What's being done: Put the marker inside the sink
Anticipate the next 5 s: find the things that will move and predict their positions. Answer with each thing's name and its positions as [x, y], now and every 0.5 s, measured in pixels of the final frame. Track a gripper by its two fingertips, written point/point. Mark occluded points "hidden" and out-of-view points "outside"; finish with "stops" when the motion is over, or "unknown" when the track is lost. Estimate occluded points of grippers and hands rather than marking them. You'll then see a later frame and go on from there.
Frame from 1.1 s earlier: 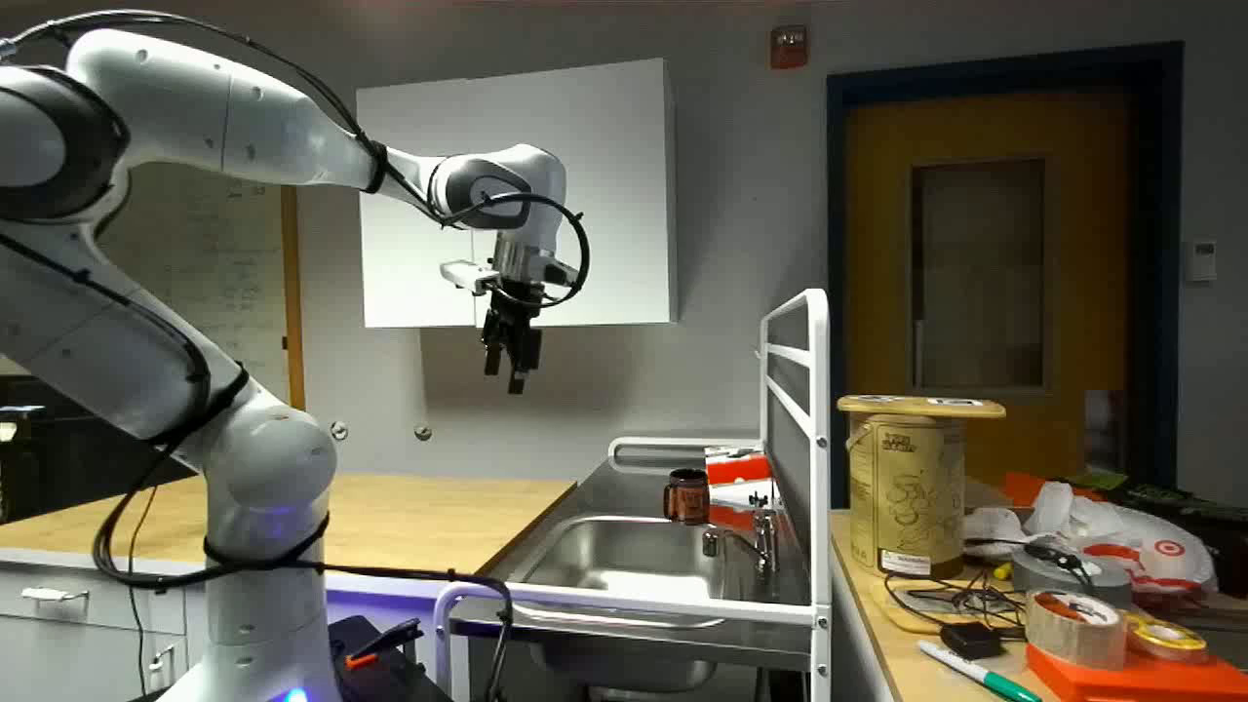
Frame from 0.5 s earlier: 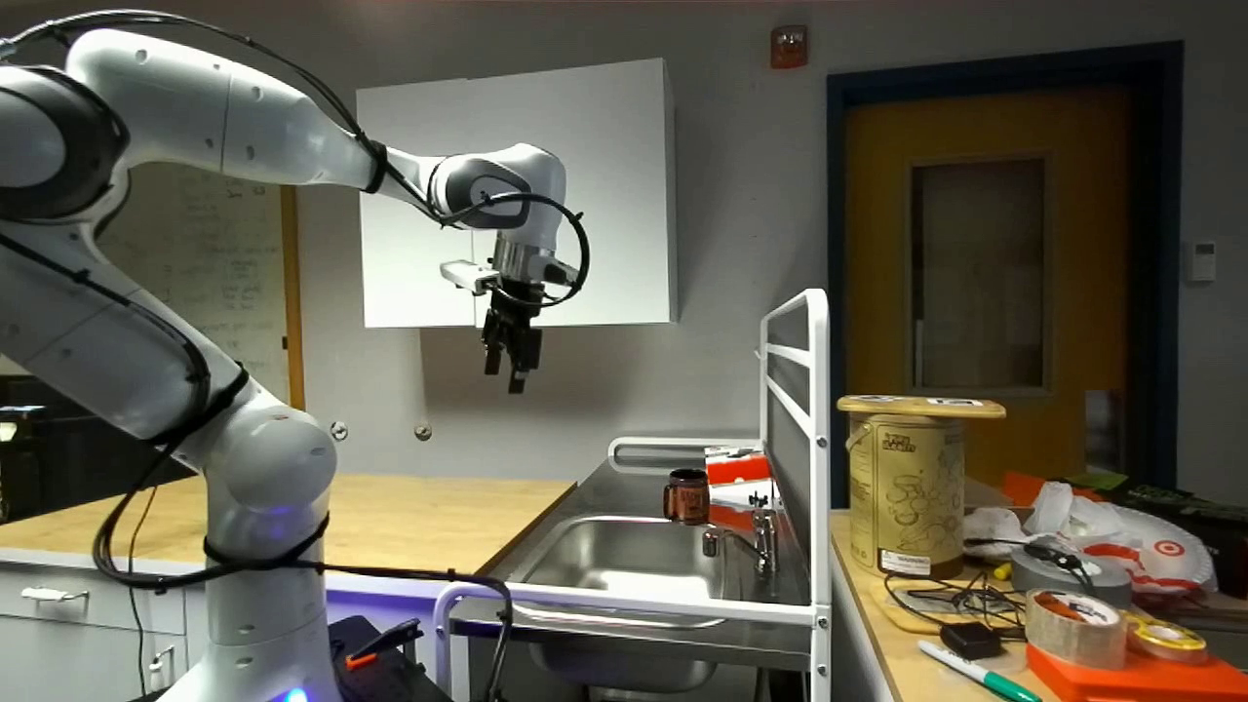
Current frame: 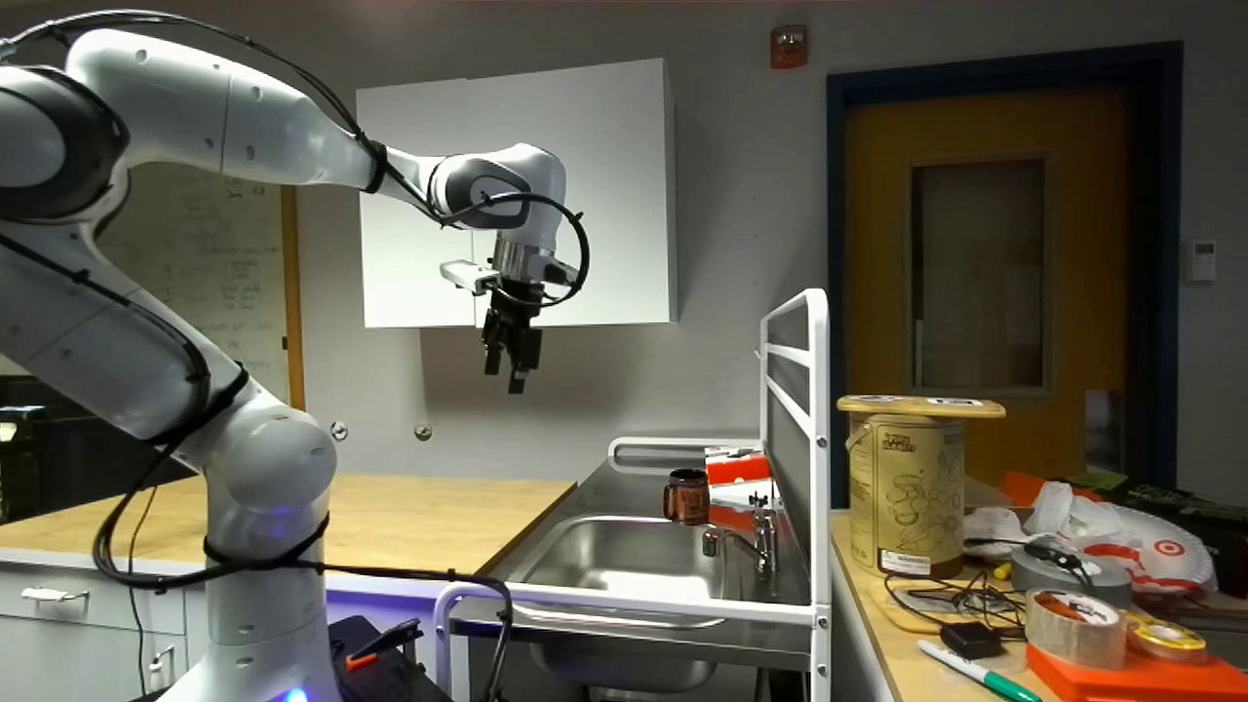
gripper: [515, 392]/[492, 375] [523, 394]/[502, 375] [577, 404]/[563, 385] [627, 414]/[616, 401] [652, 425]/[646, 415] [671, 446]/[667, 438] [677, 469]/[673, 461] [684, 482]/[682, 472] [685, 487]/[684, 480] stops

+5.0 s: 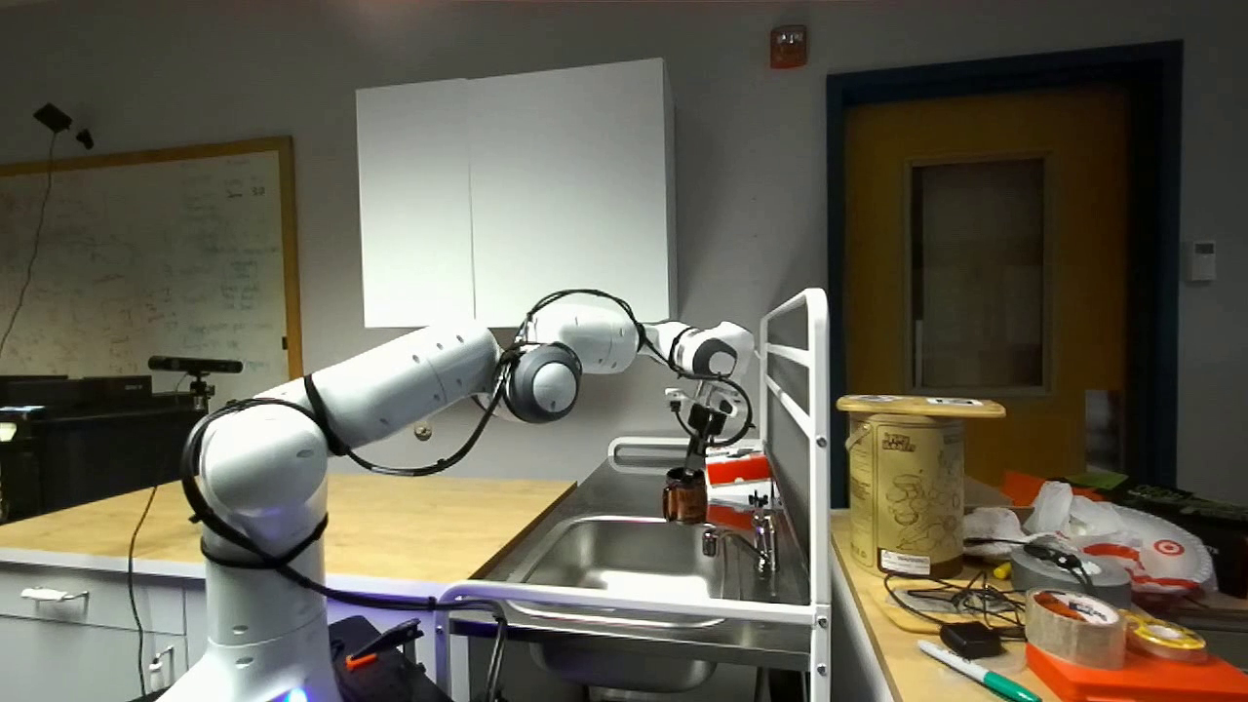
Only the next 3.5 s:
brown mug: [684, 495] [679, 493] [686, 464] [683, 484] [681, 503] [685, 541] [687, 569] [681, 571]
gripper: [685, 483]/[685, 482] [679, 481]/[679, 480] [684, 448]/[685, 448] [682, 465]/[682, 465] [679, 484]/[680, 484] [682, 526]/[683, 525] [677, 559]/[678, 558] [644, 559]/[646, 558]

